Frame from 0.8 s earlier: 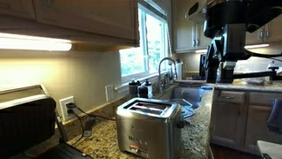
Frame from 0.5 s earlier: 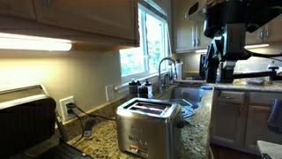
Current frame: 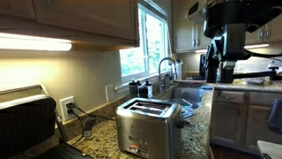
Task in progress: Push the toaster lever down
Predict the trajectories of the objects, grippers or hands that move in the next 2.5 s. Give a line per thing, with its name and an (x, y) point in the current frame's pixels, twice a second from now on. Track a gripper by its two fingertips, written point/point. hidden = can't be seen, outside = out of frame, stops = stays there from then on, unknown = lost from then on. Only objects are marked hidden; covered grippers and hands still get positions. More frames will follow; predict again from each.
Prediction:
black robot gripper: (211, 82)/(226, 82) (207, 88)/(217, 88) (203, 94)/(208, 95) (198, 102)/(200, 102) (191, 106)/(193, 106) (188, 114)/(189, 115)

